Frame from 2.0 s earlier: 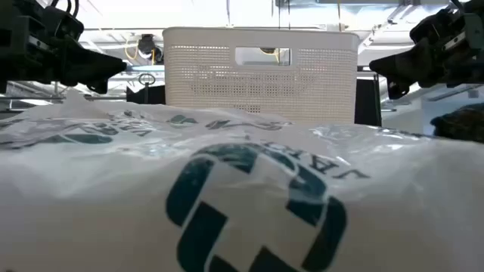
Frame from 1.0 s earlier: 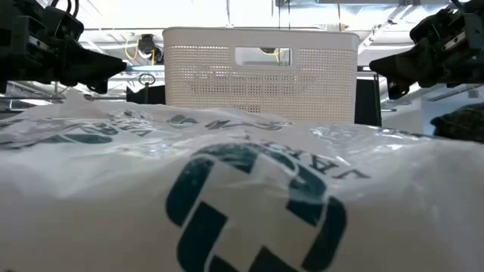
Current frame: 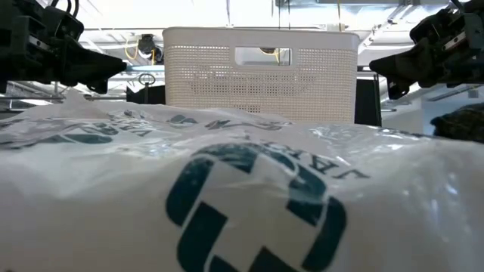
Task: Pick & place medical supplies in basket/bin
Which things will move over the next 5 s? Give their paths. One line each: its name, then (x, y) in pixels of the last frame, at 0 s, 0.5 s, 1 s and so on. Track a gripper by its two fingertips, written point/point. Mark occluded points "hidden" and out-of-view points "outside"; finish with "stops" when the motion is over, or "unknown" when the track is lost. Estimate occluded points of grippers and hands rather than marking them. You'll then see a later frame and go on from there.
robot's left gripper: (126, 65)/(121, 62) (126, 65)/(121, 62) (126, 65)/(121, 62) (126, 65)/(121, 62) (126, 64)/(122, 61) (128, 67)/(125, 63) (130, 71)/(128, 66) (135, 76)/(133, 73) (135, 76)/(134, 72) (135, 77)/(133, 72) (134, 84)/(133, 80)
robot's right gripper: (374, 78)/(374, 78) (374, 78)/(374, 78) (374, 78)/(374, 78) (374, 78)/(374, 78) (374, 77)/(374, 77) outside outside outside outside outside outside

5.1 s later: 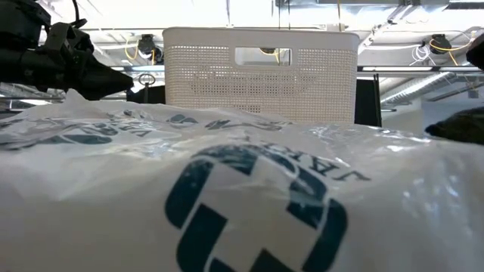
robot's left gripper: (134, 84)/(133, 80) (134, 83)/(133, 80) (134, 84)/(133, 80) (134, 83)/(133, 79) (134, 83)/(133, 79) (135, 78)/(134, 74) (136, 70)/(136, 69) stops
robot's right gripper: outside outside outside outside outside outside outside (261, 106)/(259, 105) (264, 141)/(263, 141) (268, 138)/(263, 136) (264, 44)/(260, 47)

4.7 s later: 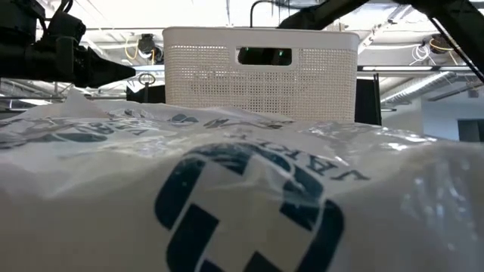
white plastic bag with teal logos: (237, 194) (237, 194) (237, 194) (237, 194) (237, 194) (237, 194) (237, 194) (237, 194) (244, 192) (242, 110) (215, 56)
robot's left gripper: (136, 72)/(136, 71) (136, 75)/(136, 74) (136, 75)/(136, 74) (136, 64)/(135, 62) (132, 23)/(129, 19) outside (154, 7)/outside (194, 115)/(189, 62) (172, 185)/(144, 172) (168, 174)/(154, 169) (167, 76)/(166, 75)
robot's right gripper: (266, 124)/(262, 120) outside outside (379, 22)/(379, 22) (373, 35)/(373, 35) (373, 47)/(373, 47) (374, 59)/(374, 59) (374, 62)/(374, 62) stops

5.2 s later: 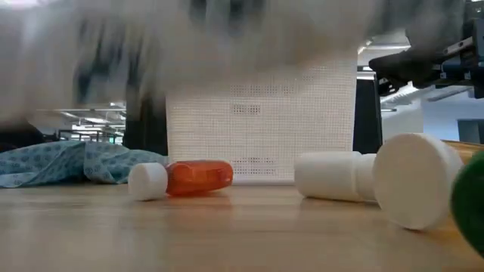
white plastic bag with teal logos: (204, 34) hidden hidden (92, 5) hidden hidden hidden hidden hidden hidden hidden
white pill bottle: (342, 177) (364, 176) (377, 175) (387, 173) (399, 173) (410, 172) hidden hidden hidden hidden hidden
amber pill vial with wide white lid: (434, 183) (451, 184) stops
robot's left gripper: outside outside outside outside outside (257, 68)/(257, 68) (261, 133)/(261, 133) (263, 127)/(266, 127) (222, 6)/(218, 1) (158, 29)/(157, 29) (137, 42)/(137, 42)
robot's right gripper: (374, 66)/(374, 66) (374, 65)/(374, 65) (374, 65)/(374, 65) (374, 63)/(374, 63) (373, 62)/(373, 62) (374, 62)/(374, 62) (374, 63)/(374, 63) (374, 63)/(374, 63) (373, 62)/(373, 62) (372, 57)/(372, 57) (365, 59)/(365, 59)

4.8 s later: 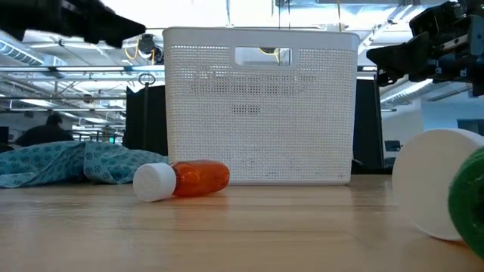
white perforated basket: (260, 106) (260, 106) (260, 106) (260, 106) (260, 106) (260, 106) (260, 106) (259, 106) (254, 106) (249, 106) (244, 107)
robot's left gripper: (144, 27)/(144, 27) (139, 67)/(139, 67) (140, 62)/(139, 62) (140, 62)/(139, 61) (140, 61)/(139, 60) (140, 61)/(139, 60) (140, 60)/(139, 59) (139, 53)/(139, 53) stops
robot's right gripper: (371, 56)/(371, 56) (360, 61)/(360, 61) (374, 55)/(374, 55) (414, 92)/(414, 92) (416, 107)/(423, 105) (432, 128)/(449, 122) (426, 130)/(444, 127) (436, 119)/(446, 111) (439, 136)/(447, 126) (439, 135)/(449, 123) (424, 146)/(436, 135)

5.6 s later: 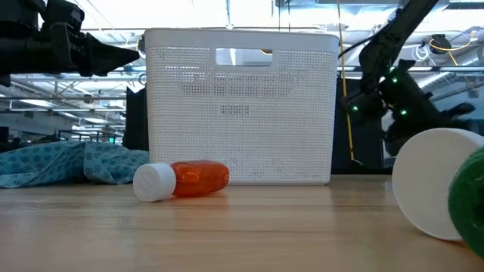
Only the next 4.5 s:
white pill bottle: hidden hidden hidden hidden hidden hidden (295, 18) (259, 44) (238, 59) hidden
robot's left gripper: (139, 53)/(139, 53) (139, 53)/(138, 52) (139, 53)/(138, 52) (139, 53)/(138, 52) (139, 54)/(139, 54) (140, 59)/(139, 58) (141, 64)/(140, 63) (141, 65)/(140, 64) (141, 71)/(140, 71) (141, 72)/(141, 72)
robot's right gripper: (447, 157)/(461, 146) (455, 165)/(467, 156) (461, 163)/(469, 156) (425, 142)/(435, 138) (354, 87)/(361, 89) (301, 18)/(301, 24) (298, 33)/(296, 37) (270, 40)/(269, 41) (248, 92)/(245, 89) (263, 123)/(260, 120)

